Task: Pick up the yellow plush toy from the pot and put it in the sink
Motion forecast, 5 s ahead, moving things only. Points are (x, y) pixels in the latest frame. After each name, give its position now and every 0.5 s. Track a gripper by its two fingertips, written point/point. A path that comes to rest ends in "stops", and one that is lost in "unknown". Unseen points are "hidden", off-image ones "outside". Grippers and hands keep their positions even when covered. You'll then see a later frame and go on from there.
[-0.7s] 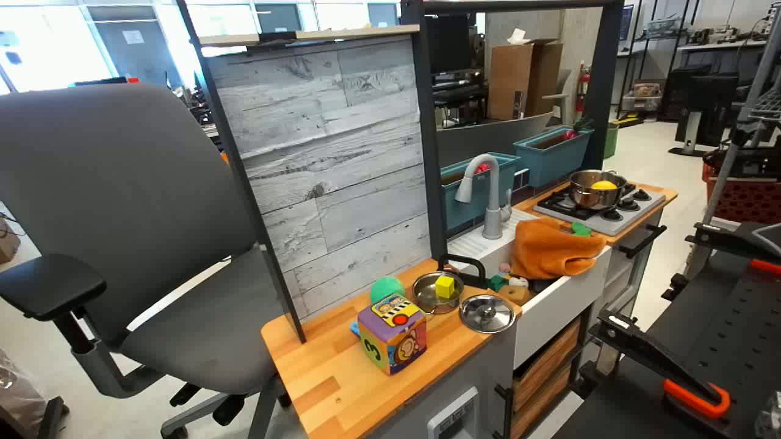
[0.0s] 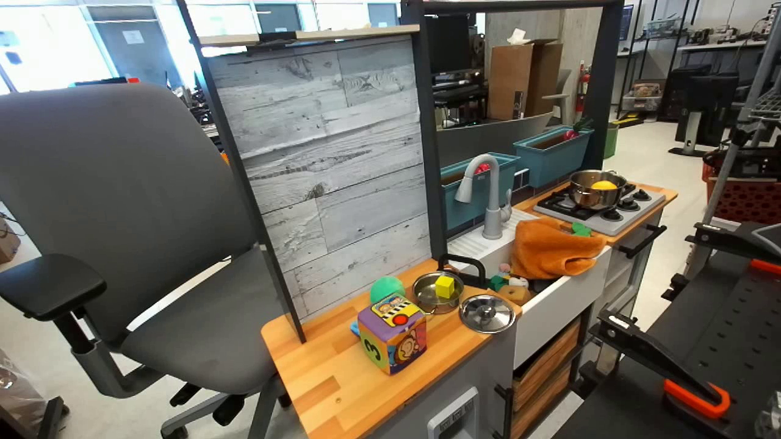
gripper: outside outside outside outside (643, 32)/(595, 35) (661, 71)/(620, 79) (634, 145)/(595, 143) (618, 150)/(582, 146) (613, 171)/(577, 167) (606, 180)/(570, 176) (618, 173)/(580, 171)

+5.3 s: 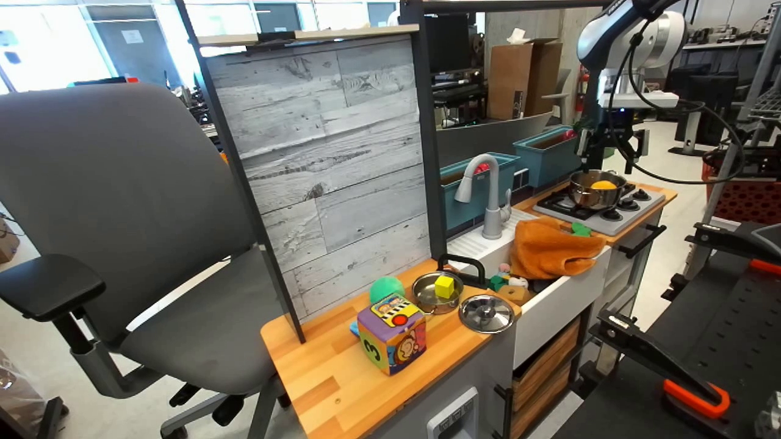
yellow plush toy: (603, 193) (603, 193) (603, 193) (603, 193) (601, 193) (601, 188) (602, 177) (587, 178) (562, 188) (536, 198) (539, 213)
gripper: (628, 174)/(589, 174) (630, 180)/(590, 181) (628, 180)/(588, 181) (624, 185)/(585, 186) (611, 185)/(594, 186) (604, 184)/(603, 184) (609, 175)/(608, 175) (595, 139)/(595, 139) (550, 152)/(549, 152) (533, 180)/(533, 180) (538, 201)/(537, 201)

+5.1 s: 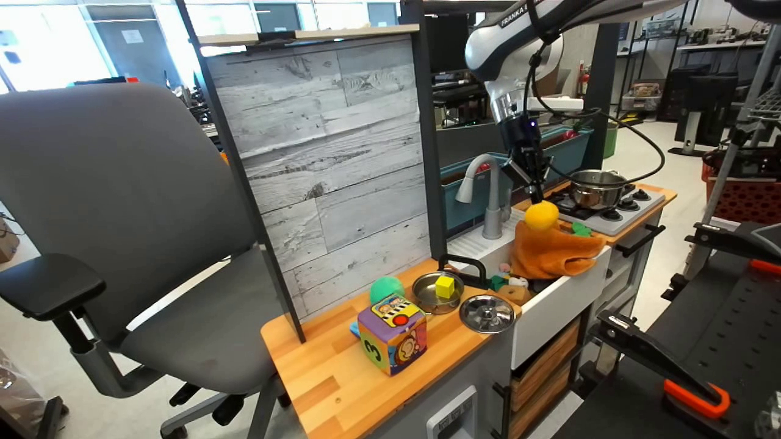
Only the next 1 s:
yellow plush toy: (542, 216) (496, 267) (494, 274)
gripper: (541, 203)/(540, 203) (550, 208)/(540, 211) (548, 200)/(522, 207)

